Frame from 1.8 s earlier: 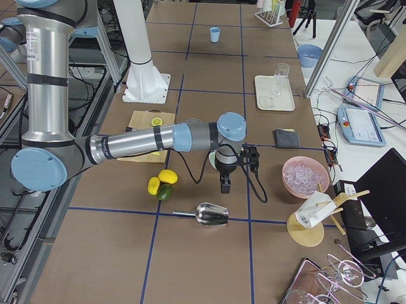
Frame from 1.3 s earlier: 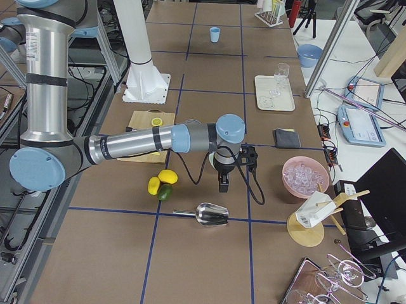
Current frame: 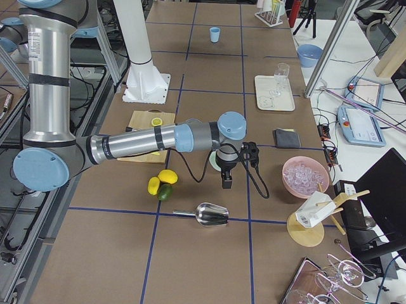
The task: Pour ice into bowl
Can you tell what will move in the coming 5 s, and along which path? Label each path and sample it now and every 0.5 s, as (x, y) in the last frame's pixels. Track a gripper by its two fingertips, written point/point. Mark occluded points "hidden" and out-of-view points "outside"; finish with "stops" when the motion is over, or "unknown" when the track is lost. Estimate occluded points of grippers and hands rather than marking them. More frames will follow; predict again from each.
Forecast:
light green bowl: (223, 160) (223, 160) (223, 160) (223, 160) (223, 157) (224, 140) (226, 110) (225, 98) (224, 89) (223, 79) (223, 77)
robot's left gripper: outside outside outside outside outside outside outside outside outside outside (230, 5)/(226, 8)
robot's right gripper: (223, 165)/(225, 185) (221, 159)/(225, 178) (227, 159)/(228, 175) (223, 163)/(223, 178) (222, 169)/(222, 172) (223, 158)/(223, 159) (224, 121)/(224, 122) (218, 84)/(218, 84) (217, 79)/(217, 79) (218, 81)/(217, 83) (223, 69)/(217, 80)

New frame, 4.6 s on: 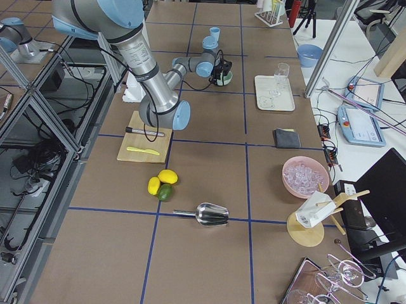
robot's left gripper: outside/(224, 2) (229, 5)/(225, 9) (223, 10)/(221, 14) (216, 13)/(216, 18) (210, 19)/(211, 24) (208, 23)/(208, 29) (209, 26)/(209, 32) (209, 31)/(209, 37) (210, 33)/(209, 40) (212, 32)/(212, 38) (215, 32)/(215, 39)
robot's right gripper: (218, 79)/(216, 84) (225, 68)/(219, 80) (230, 74)/(223, 87) (232, 79)/(225, 92) (232, 80)/(225, 93) (232, 81)/(225, 94) (232, 82)/(225, 94) stops

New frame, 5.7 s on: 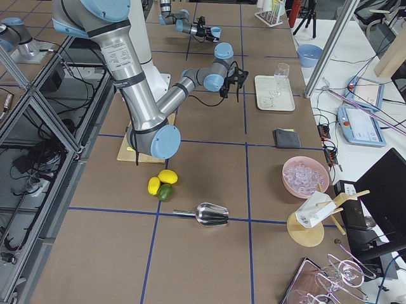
light blue cup: (215, 34) (217, 32) (218, 35) (219, 39) (219, 45) (219, 52) hidden hidden hidden hidden hidden
robot's left gripper: (217, 32)/(218, 39) (219, 32)/(219, 37) (221, 32)/(220, 37) (223, 40)/(221, 46) (224, 49)/(220, 56) (227, 53)/(222, 61) (228, 54)/(224, 62) (228, 58)/(223, 64) (229, 60)/(225, 64) stops

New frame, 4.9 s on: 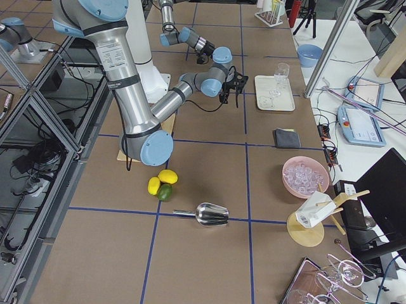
light blue cup: hidden hidden (221, 45) (220, 42) (220, 38) (219, 32) (219, 29) (217, 31) (217, 32) stops
robot's left gripper: (230, 60)/(226, 62) (230, 52)/(225, 59) (229, 40)/(224, 49) (227, 36)/(224, 44) (223, 37)/(222, 43) (222, 32)/(222, 36) (222, 27)/(222, 31) (220, 31)/(219, 35) stops

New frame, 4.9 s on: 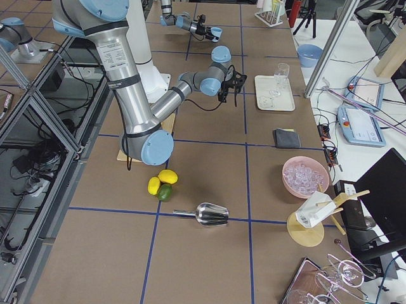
robot's left gripper: (218, 34)/(218, 38) (218, 33)/(218, 37) (218, 32)/(218, 37) (217, 31)/(217, 37) (216, 30)/(215, 36) (212, 31)/(211, 37) (209, 32)/(207, 38) (205, 31)/(202, 37) (201, 28)/(197, 33) (206, 21)/(201, 27) (216, 16)/(209, 22)
robot's right gripper: (232, 89)/(225, 101) (232, 88)/(225, 101) (232, 87)/(225, 100) (232, 87)/(225, 100) (232, 88)/(224, 101) (232, 87)/(224, 100) (232, 87)/(225, 100) (232, 87)/(224, 100) (230, 86)/(223, 99) (225, 83)/(218, 96) (221, 79)/(215, 91)

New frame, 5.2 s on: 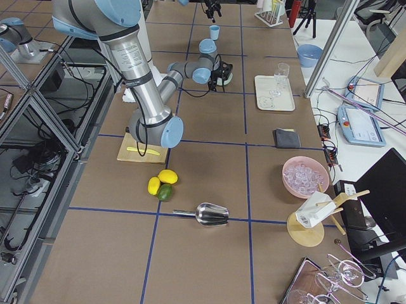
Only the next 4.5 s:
light green bowl: (223, 77) (223, 77) (223, 77) (223, 77) (224, 76) (228, 75) (223, 102) (217, 130) (214, 148) (214, 154)
robot's left gripper: (219, 16)/(213, 22) (227, 14)/(222, 20) (228, 12)/(223, 18) stops
robot's right gripper: (221, 78)/(215, 90) (221, 75)/(216, 86) (223, 77)/(218, 88) (221, 82)/(218, 88) (220, 83)/(219, 84) (223, 82)/(223, 83) (224, 102)/(223, 103) (218, 137)/(218, 138) (211, 164)/(211, 164) (212, 167)/(211, 168)

